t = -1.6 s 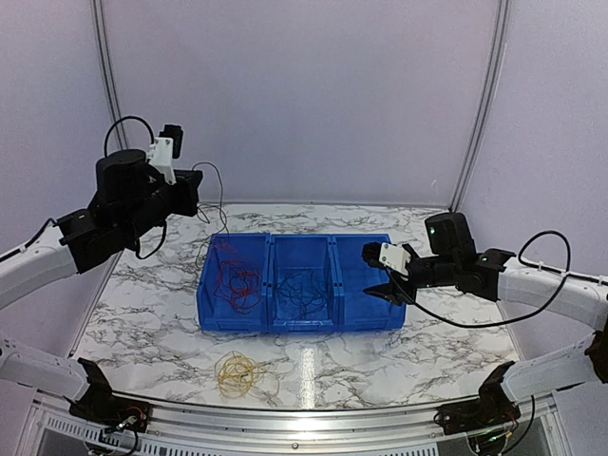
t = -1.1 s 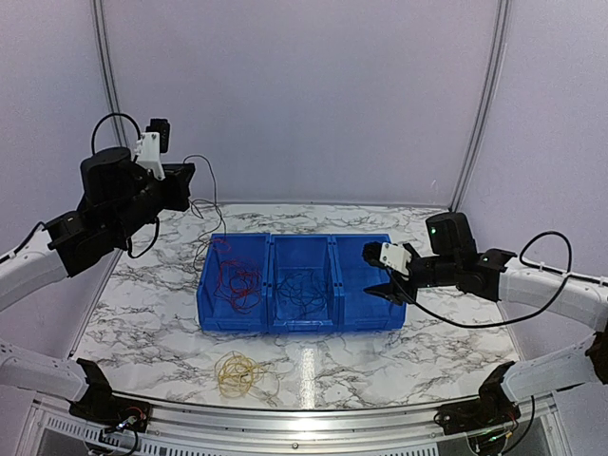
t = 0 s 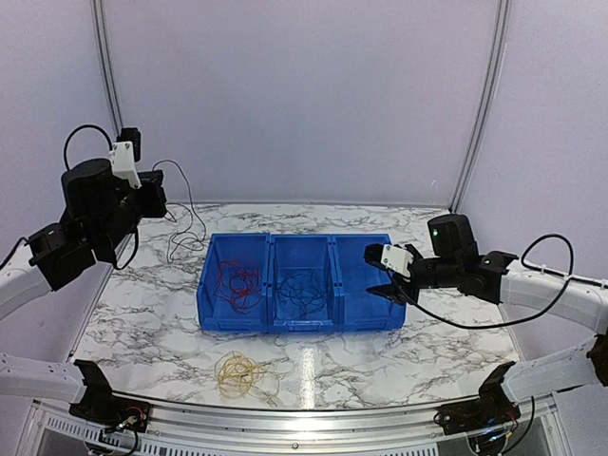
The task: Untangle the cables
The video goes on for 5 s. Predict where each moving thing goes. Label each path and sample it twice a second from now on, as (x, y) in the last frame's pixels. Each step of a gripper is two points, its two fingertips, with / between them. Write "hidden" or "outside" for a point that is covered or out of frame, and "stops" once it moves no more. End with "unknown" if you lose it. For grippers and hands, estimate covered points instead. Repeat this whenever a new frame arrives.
thin red cable: (182, 220) (222, 249) (239, 272) (239, 280) stops
short yellow cable: (246, 375) (246, 375) (246, 375) (246, 375) (246, 375) (246, 375) (245, 374) (245, 378) (231, 347) (245, 307) (279, 271)
robot's left gripper: (160, 174)/(161, 174) (211, 202)/(212, 202) (229, 250)/(231, 250) (215, 233)/(232, 232) (229, 279)/(244, 285) (217, 340)/(232, 346) (212, 335)/(226, 338) (225, 347)/(240, 355) (236, 334)/(251, 343) (221, 347)/(233, 352) (217, 352)/(226, 354)
robot's right gripper: (369, 289)/(374, 264) (370, 288)/(376, 262) (370, 289)/(376, 263) (370, 289)/(376, 264) (355, 295)/(357, 273) (299, 368)/(294, 346) (275, 390)/(273, 373) (273, 375)/(273, 375) (249, 333)/(249, 333) (255, 189)/(255, 189) (330, 103)/(330, 103)

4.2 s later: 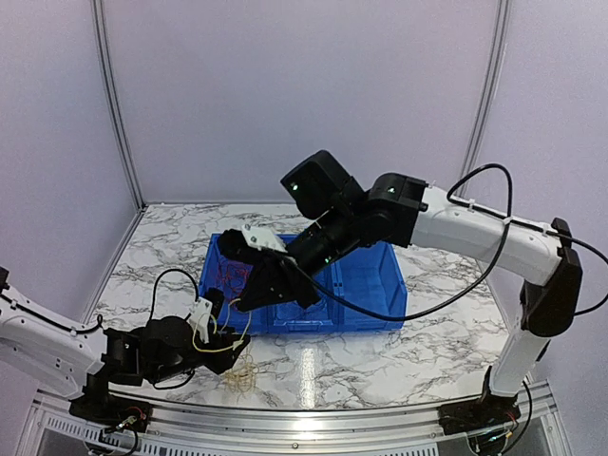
short yellow cable: (223, 331) (257, 294) (290, 258) (320, 229) (322, 260) (308, 273) (304, 271) (302, 252) (316, 248) (370, 250) (373, 261)
long yellow cable: (238, 376) (236, 376) (233, 375) (230, 375) (225, 380) stops
robot's left gripper: (234, 331)/(249, 339) (215, 353)/(225, 356) (219, 352)/(228, 355) (221, 344)/(231, 347) (230, 306)/(247, 316) (273, 280)/(293, 297) (273, 267)/(278, 270) (240, 245)/(240, 245) (260, 245)/(260, 245) (326, 240)/(326, 240) (335, 236)/(335, 236)
robot's right gripper: (240, 309)/(240, 308) (290, 124)/(290, 124) (324, 148)/(324, 147) (353, 210)/(353, 210) (347, 240)/(347, 240) (334, 254)/(334, 254) (334, 253)/(334, 252) (343, 240)/(343, 240) (355, 232)/(356, 229) (409, 241)/(412, 236) (386, 260)/(388, 257)

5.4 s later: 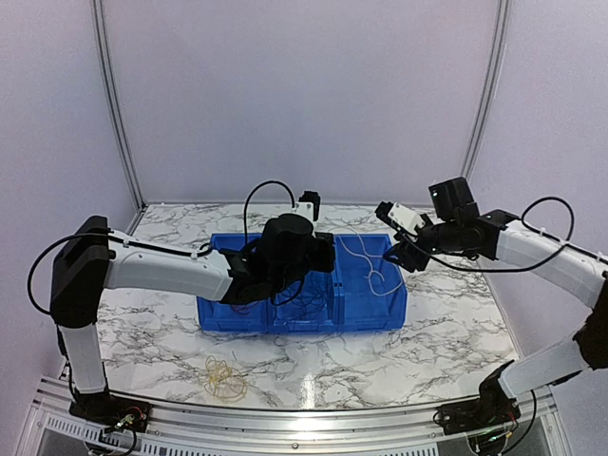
short yellow cable: (372, 266) (364, 269) (364, 293) (361, 288) stops
long yellow cable: (225, 380) (225, 380) (225, 380) (225, 380) (225, 380) (225, 380) (225, 380) (231, 369) (257, 322) stops
robot's left gripper: (329, 237)/(329, 237) (334, 234)/(334, 234) (355, 245)/(370, 247) (303, 247)/(323, 252) (212, 330)/(229, 332) (199, 366)/(210, 366) (196, 377)/(204, 378) (215, 326)/(215, 326) (249, 254)/(249, 254) (261, 242)/(261, 243) (262, 240)/(263, 240)
robot's right gripper: (385, 257)/(396, 239) (400, 270)/(412, 251) (407, 250)/(422, 232) (405, 253)/(419, 235) (394, 265)/(405, 246) (388, 270)/(399, 251) (388, 270)/(398, 251) (382, 274)/(391, 254) (327, 226)/(327, 195) (286, 282)/(280, 247) (272, 257)/(272, 253)

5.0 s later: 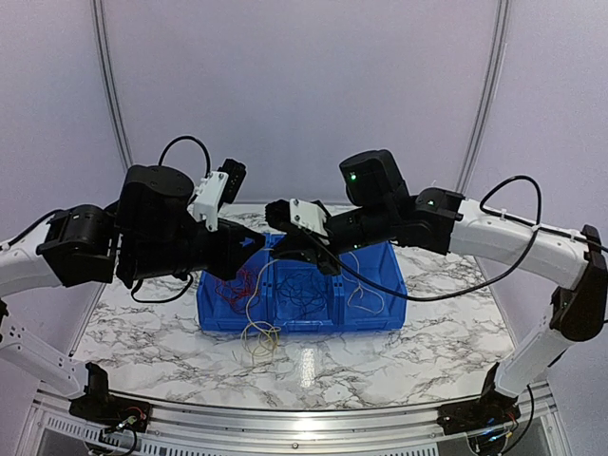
long yellow cable: (260, 320) (264, 300) (270, 284) (269, 286) (261, 261) (258, 260) (271, 293) (334, 324) (341, 325) (345, 321) (334, 310)
robot's left gripper: (262, 240)/(262, 240) (226, 280)/(248, 291) (226, 325)/(245, 329) (247, 316)/(253, 315) (213, 300)/(213, 300) (199, 296)/(199, 296) (209, 322)/(210, 322) (218, 343)/(231, 352) (258, 354)/(273, 365) (304, 356)/(314, 362) (296, 352)/(296, 352)
robot's right gripper: (272, 255)/(272, 254) (280, 203)/(280, 203) (290, 188)/(290, 188) (290, 199)/(291, 198) (370, 130)/(370, 129) (380, 146)/(380, 146) (385, 190)/(385, 189) (375, 233)/(375, 233) (376, 233)/(376, 233) (380, 231)/(380, 231) (385, 225)/(385, 224)

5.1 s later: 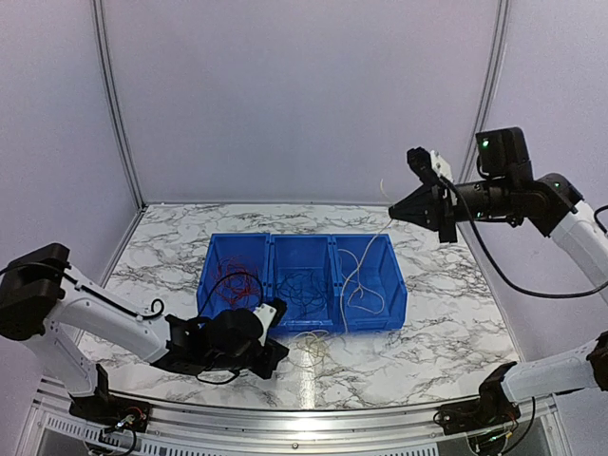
long yellow cable: (333, 308) (308, 285) (305, 271) (330, 260) (327, 262) (327, 261) (340, 243) (344, 232) (350, 230) (369, 245) (372, 255)
robot's left gripper: (286, 351)/(286, 351) (213, 357)/(213, 357) (209, 343)/(209, 343) (189, 358)/(197, 357) (207, 343)/(221, 346) (248, 318)/(266, 321) (248, 315)/(265, 319) (254, 316)/(264, 319) (246, 322)/(248, 323) (219, 342)/(222, 344) (211, 329)/(218, 334)
robot's right gripper: (391, 212)/(391, 212) (439, 148)/(439, 148) (456, 147)/(456, 147) (470, 122)/(470, 122) (461, 125)/(461, 125) (456, 128)/(457, 128) (484, 59)/(484, 59) (479, 56)/(479, 56) (481, 55)/(481, 55) (484, 71)/(484, 71) (470, 102)/(470, 102)

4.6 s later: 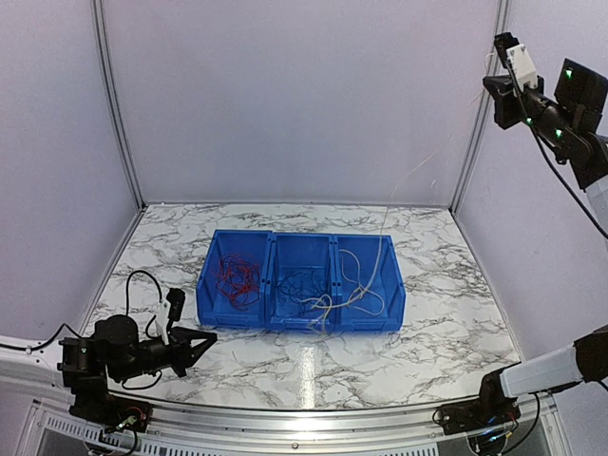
long yellow cable: (373, 249) (372, 256) (376, 251) (383, 240) (370, 273) (358, 306) (354, 317) (353, 320) (353, 323) (344, 317) (341, 316)
robot's left gripper: (215, 337)/(215, 337) (223, 328)/(232, 333) (296, 310)/(309, 318) (329, 308)/(342, 320) (354, 318)/(364, 330) (346, 328)/(356, 340) (317, 325)/(329, 336) (299, 333)/(311, 343) (299, 340)/(312, 349) (298, 338)/(312, 347) (287, 341)/(302, 354)
robot's right gripper: (485, 81)/(485, 81) (468, 103)/(468, 103) (484, 65)/(484, 65) (472, 46)/(472, 46) (450, 92)/(450, 92) (387, 207)/(387, 207) (371, 247)/(377, 239) (386, 248)/(394, 228) (369, 362)/(363, 330) (357, 350)/(357, 350) (349, 314)/(348, 314)

